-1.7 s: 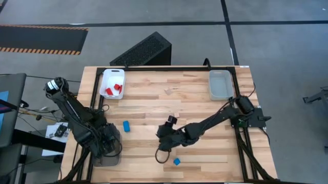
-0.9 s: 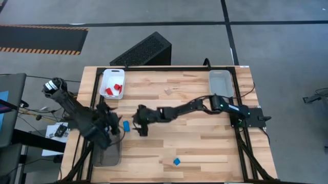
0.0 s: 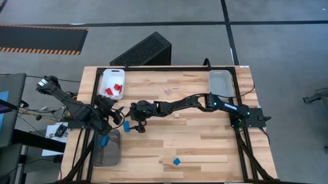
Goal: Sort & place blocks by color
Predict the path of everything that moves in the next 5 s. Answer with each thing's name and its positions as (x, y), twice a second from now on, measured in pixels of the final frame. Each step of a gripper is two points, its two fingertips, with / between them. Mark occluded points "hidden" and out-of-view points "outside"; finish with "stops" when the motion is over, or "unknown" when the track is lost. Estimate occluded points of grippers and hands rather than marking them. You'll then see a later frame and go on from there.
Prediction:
robot's left gripper: (117, 101)/(123, 107) (119, 100)/(125, 105) (119, 96)/(125, 102) (120, 95)/(126, 101) (120, 96)/(126, 101) (121, 97)/(127, 102) (123, 98)/(129, 103) stops
robot's right gripper: (128, 129)/(125, 116) (129, 133)/(126, 121) (130, 130)/(127, 118) (130, 129)/(127, 116) (130, 129)/(127, 116) (130, 130)/(127, 118) (129, 132)/(127, 120) (130, 132)/(128, 120) (128, 131)/(125, 118) (129, 134)/(125, 122) (128, 132)/(126, 126)

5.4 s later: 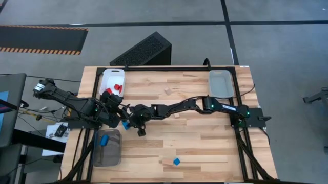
blue rectangular block: (126, 124) (126, 124) (128, 123) (131, 120) (131, 120) (130, 120) (133, 119) (137, 119) (137, 119) (137, 120) (139, 118)
robot's left gripper: (124, 98)/(130, 104) (124, 97)/(130, 103) (125, 98)/(131, 104) (125, 98)/(131, 104) (123, 96)/(128, 103) (120, 96)/(125, 103) (120, 97)/(125, 103) (120, 97)/(126, 104) (124, 104)/(130, 110) (125, 107)/(130, 114) (127, 110)/(131, 117)
robot's right gripper: (127, 127)/(127, 127) (126, 127)/(126, 127) (130, 125)/(130, 125) (133, 123)/(133, 123) (136, 123)/(136, 122) (130, 124)/(130, 124) (136, 123)/(136, 122) (138, 120)/(136, 113) (140, 121)/(138, 112) (140, 123)/(138, 115) (143, 119)/(142, 116)

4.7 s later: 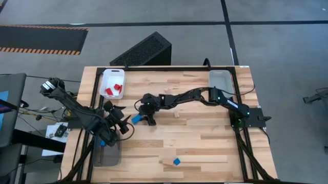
blue rectangular block: (137, 119) (140, 118) (145, 110) (148, 114) (148, 115) (148, 115) (145, 115) (140, 117) (128, 129) (115, 141) (108, 145)
robot's left gripper: (126, 107)/(131, 114) (129, 112)/(133, 119) (132, 111)/(137, 120) (144, 108)/(147, 118) (147, 110)/(149, 119) (148, 114)/(149, 117) (147, 113)/(148, 116) (140, 115)/(140, 119) (127, 124)/(127, 128) (112, 141)/(111, 145) (104, 144)/(105, 147)
robot's right gripper: (140, 121)/(139, 115) (144, 118)/(143, 116) (148, 114)/(147, 111) (152, 115)/(152, 111) (151, 117)/(151, 113) (151, 118)/(151, 114) (151, 118)/(152, 111) (152, 118)/(154, 111) (153, 122)/(155, 115) (157, 132)/(159, 126) (160, 136)/(162, 130)

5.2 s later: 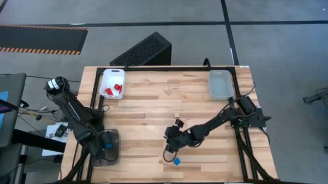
blue rectangular block: (107, 145) (108, 143) (108, 139) (108, 139) hidden hidden hidden hidden hidden hidden hidden
blue cube: (177, 162) (177, 162) (177, 162) (176, 161) (175, 160) (174, 158) hidden hidden hidden hidden (159, 133)
robot's left gripper: (105, 142)/(105, 148) (104, 136)/(105, 144) (125, 132)/(126, 141) (147, 139)/(147, 148) (154, 141)/(154, 150) (152, 140)/(152, 148) (151, 139)/(151, 148) (152, 139)/(152, 147) (152, 139)/(153, 147) (153, 132)/(155, 141) (153, 127)/(156, 136)
robot's right gripper: (163, 137)/(166, 131) (166, 140)/(169, 134) (170, 150)/(172, 143) (178, 164)/(178, 154) (177, 162)/(176, 152) (175, 159)/(174, 151) (174, 161)/(171, 153) (171, 156)/(169, 152) (171, 150)/(171, 149) (161, 135)/(161, 134) (159, 130)/(159, 130)

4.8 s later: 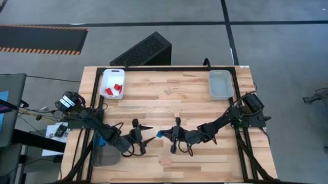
blue cube: (159, 134) (159, 131) (158, 127) (157, 124) (155, 125) (144, 131) (125, 142) (110, 151) stops
robot's left gripper: (153, 128)/(156, 137) (155, 124)/(158, 133) (157, 122)/(160, 130) (157, 119)/(160, 126) (157, 120)/(159, 124) (143, 131)/(144, 135) (120, 146)/(119, 150) (110, 149)/(109, 153) (108, 148)/(108, 153) (105, 145)/(106, 154) (121, 131)/(122, 141)
robot's right gripper: (160, 133)/(160, 132) (158, 127)/(158, 127) (158, 125)/(159, 124) (158, 123)/(158, 122) (158, 123)/(159, 121) (161, 127)/(164, 121) (162, 125)/(165, 119) (162, 126)/(164, 120) (162, 127)/(165, 121) (166, 127)/(169, 121) (177, 119)/(181, 112)

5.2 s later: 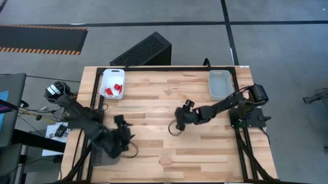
plain wooden block: (168, 91) (168, 91) hidden hidden hidden hidden (164, 98) (164, 99) (165, 100) (167, 101) (180, 96)
robot's left gripper: (133, 126)/(135, 134) (154, 104)/(156, 112) (153, 84)/(156, 91) (150, 85)/(153, 92) (150, 88)/(153, 95) (149, 89)/(152, 96) (149, 90)/(152, 97) (159, 94)/(161, 100) (160, 95)/(162, 101) (163, 99)/(162, 106) (164, 99)/(163, 102)
robot's right gripper: (176, 116)/(179, 109) (169, 96)/(173, 91) (163, 91)/(168, 86) (165, 90)/(170, 86) (166, 93)/(171, 88) (167, 94)/(169, 91) (163, 100)/(165, 97) (162, 102)/(164, 99) (165, 103)/(166, 99) (166, 104)/(168, 100) (175, 100)/(178, 97)

